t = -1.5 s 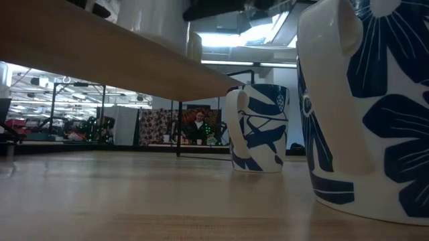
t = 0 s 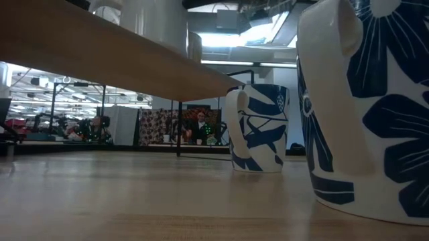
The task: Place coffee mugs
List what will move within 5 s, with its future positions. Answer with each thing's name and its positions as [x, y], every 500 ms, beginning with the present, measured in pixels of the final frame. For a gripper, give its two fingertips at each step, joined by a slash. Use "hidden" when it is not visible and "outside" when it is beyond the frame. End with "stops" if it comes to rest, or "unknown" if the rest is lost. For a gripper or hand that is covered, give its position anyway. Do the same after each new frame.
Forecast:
white mug: [152, 22] [156, 24] [160, 26] [164, 28] [165, 28] [170, 30] [176, 32] [178, 33] [194, 37] [202, 41] [202, 43]
left gripper: [90, 5]/[86, 9] [101, 10]/[98, 15] [112, 16]/[109, 21] [123, 21]/[120, 26] [131, 21]/[126, 27] [139, 13]/[135, 19] [145, 16]/[141, 21] [148, 18]/[144, 23] [164, 45]/[160, 47] [172, 48]/[168, 50] [174, 48]/[169, 51]
right gripper: [184, 7]/[178, 1] [182, 6]/[177, 1] [181, 4]/[176, 0] [180, 3]/[176, 0] outside [200, 17]/[192, 8] [203, 19]/[194, 11] [204, 21]/[196, 12] [190, 8]/[182, 5] outside [201, 34]/[196, 29]

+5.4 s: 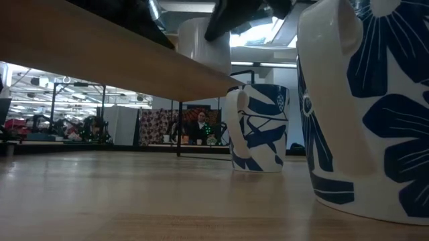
white mug: [203, 48] [204, 50] [204, 50] [204, 50] [205, 50] [205, 50] [205, 50] [207, 51] [208, 51] [211, 51] [212, 52]
left gripper: [175, 47]/[171, 50] [170, 30]/[166, 35] [164, 30]/[159, 33] [158, 40]/[154, 43] [159, 40]/[155, 43] [151, 38]/[147, 40] [153, 38]/[148, 40] [159, 36]/[155, 39] [165, 34]/[161, 38] [167, 33]/[163, 38] [166, 30]/[162, 35]
right gripper: [209, 41]/[204, 37] [219, 37]/[214, 34] [229, 14]/[224, 10] [234, 14]/[229, 10] outside outside outside outside outside outside outside

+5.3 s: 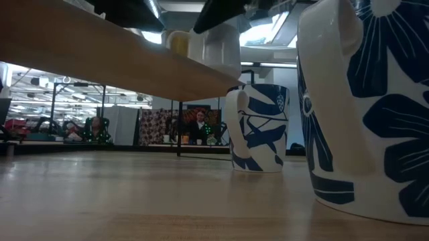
right gripper: [198, 34]/[193, 29] [204, 41]/[199, 37] [208, 36]/[203, 32] outside outside outside outside outside outside outside outside

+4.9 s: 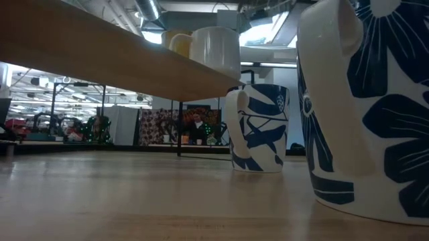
green mug: hidden [182, 1] [185, 12] [184, 16] [182, 19] [177, 22] [169, 23] [166, 24] [162, 24] [148, 28] [137, 32]
right gripper: outside outside outside [191, 8]/[188, 1] outside outside [165, 4]/[161, 0] outside outside [170, 13]/[166, 9] [161, 15]/[157, 11]

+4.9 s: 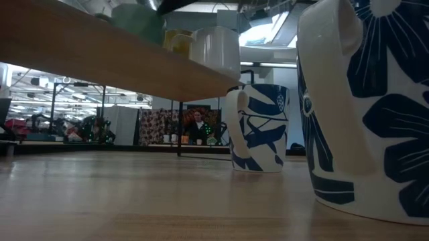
green mug: [137, 32] [137, 32] [137, 32] [138, 33] [140, 35] [145, 37] stops
blue and white leaf-patterned mug: [258, 128] [258, 128] [258, 128] [258, 128] [258, 128] [258, 128] [258, 128] [260, 127] [257, 89] [209, 1] [181, 7]
left gripper: outside outside [101, 1]/[94, 4] [113, 14]/[108, 18] [118, 23]/[114, 26] [116, 23]/[111, 25] [99, 10]/[94, 15] [86, 5]/[79, 9] [83, 5]/[77, 8] outside outside
right gripper: [161, 15]/[157, 11] outside outside outside [243, 18]/[232, 19] [265, 58]/[249, 58] [289, 93]/[262, 92] [285, 123]/[278, 118] [284, 80]/[277, 74] outside outside

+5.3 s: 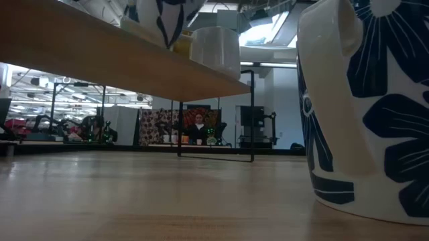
blue and white leaf-patterned mug: [164, 10] [161, 10] [147, 11] [134, 13] [134, 13] [112, 11] [89, 8] [81, 7] [76, 7] [82, 8] [82, 8]

